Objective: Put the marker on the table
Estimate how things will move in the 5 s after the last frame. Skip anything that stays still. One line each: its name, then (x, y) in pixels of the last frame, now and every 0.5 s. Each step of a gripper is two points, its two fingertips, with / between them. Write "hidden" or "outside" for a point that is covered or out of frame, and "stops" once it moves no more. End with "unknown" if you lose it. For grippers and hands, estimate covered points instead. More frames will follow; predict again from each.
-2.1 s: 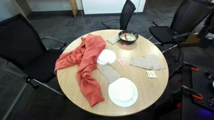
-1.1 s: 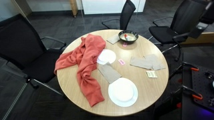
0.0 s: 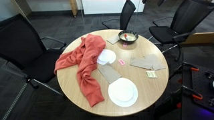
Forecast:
gripper: (157, 4)/(143, 2) (154, 6)/(141, 4) (155, 8)/(142, 6) (155, 8)/(142, 7) (150, 15)/(138, 14) (142, 21)/(132, 21) (138, 25)/(129, 25) (138, 25)/(128, 25) (136, 30)/(127, 30) (134, 33)/(125, 33) (131, 34)/(123, 35)

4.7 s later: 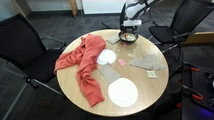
gray marker with red cap: (126, 38) (126, 38) (126, 38) (126, 38) (125, 34) (124, 30) (124, 30) (126, 37) (130, 49) (132, 56) (133, 62)
gripper: (132, 33)/(124, 34) (131, 35)/(122, 35) (130, 36)/(123, 36) (127, 36)/(125, 37) (126, 34)/(124, 34) (125, 28)/(123, 28) (124, 26)/(122, 26) (125, 32)/(123, 33) (128, 46)/(125, 47) (129, 54)/(128, 56) (129, 59)/(127, 61)

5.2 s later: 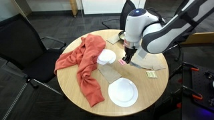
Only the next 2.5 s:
gray marker with red cap: (133, 64) (134, 67) (134, 70) stops
gripper: (129, 61)/(127, 63) (129, 66)/(128, 68) (131, 66)/(128, 71) (133, 64)/(127, 72) (131, 60)/(125, 67) (128, 54)/(122, 61)

